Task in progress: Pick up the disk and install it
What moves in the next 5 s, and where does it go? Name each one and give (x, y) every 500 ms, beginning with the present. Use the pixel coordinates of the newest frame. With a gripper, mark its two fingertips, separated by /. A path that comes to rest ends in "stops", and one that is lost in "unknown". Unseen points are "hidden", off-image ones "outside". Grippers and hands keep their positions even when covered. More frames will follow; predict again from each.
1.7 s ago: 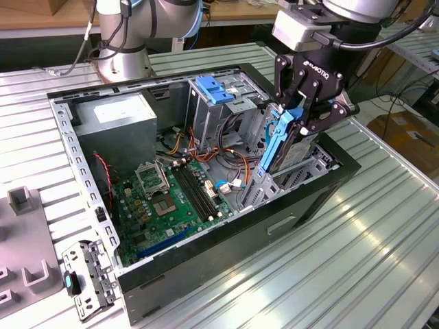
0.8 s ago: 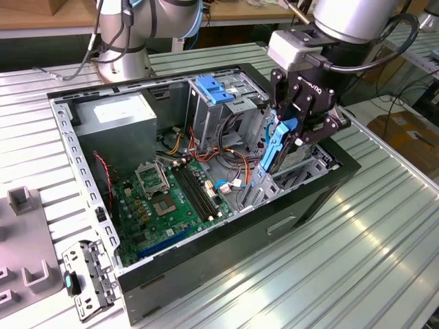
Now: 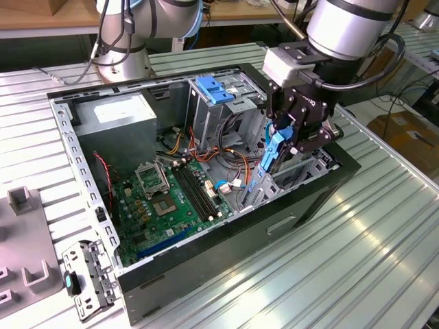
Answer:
hard disk in blue caddy: (287, 158) (285, 162) (282, 167) (276, 177) stops
gripper: (276, 145)/(286, 156) (274, 149)/(284, 160) (273, 149)/(283, 161) (271, 146)/(286, 163) (277, 153)/(280, 157) (278, 155)/(278, 156) (278, 156)/(278, 156) (278, 156)/(278, 156) (279, 155)/(280, 155) (289, 151)/(289, 151) (291, 149)/(291, 149)

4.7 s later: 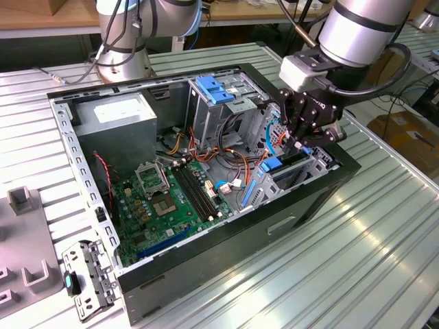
gripper: (290, 150)/(291, 150) (292, 147)/(292, 147) (293, 145)/(294, 146) (296, 143)/(296, 143) (297, 141)/(297, 141) (299, 140)/(300, 140) (303, 138)/(303, 138) (304, 135)/(305, 136) (305, 134)/(305, 134) stops

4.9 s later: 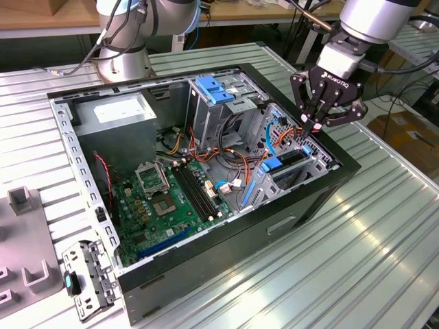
gripper: (306, 132)/(306, 132) (306, 132)/(307, 132) (308, 131)/(308, 132) (312, 127)/(312, 127) (313, 125)/(313, 125) (316, 123)/(317, 123) (318, 123)/(318, 123) (320, 123)/(324, 124) (316, 123)/(328, 126) (317, 126)/(325, 128) (322, 123)/(325, 124)

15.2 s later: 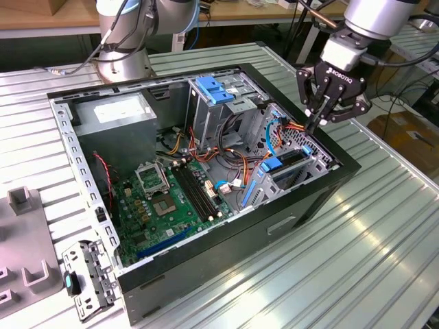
gripper: (310, 127)/(313, 129) (307, 128)/(310, 130) (307, 128)/(310, 130) (307, 128)/(310, 130) (307, 128)/(310, 130) (307, 128)/(310, 130) (307, 128)/(310, 130) (306, 128)/(309, 131) (306, 129)/(308, 131) (305, 129)/(308, 132) (302, 130)/(305, 133)

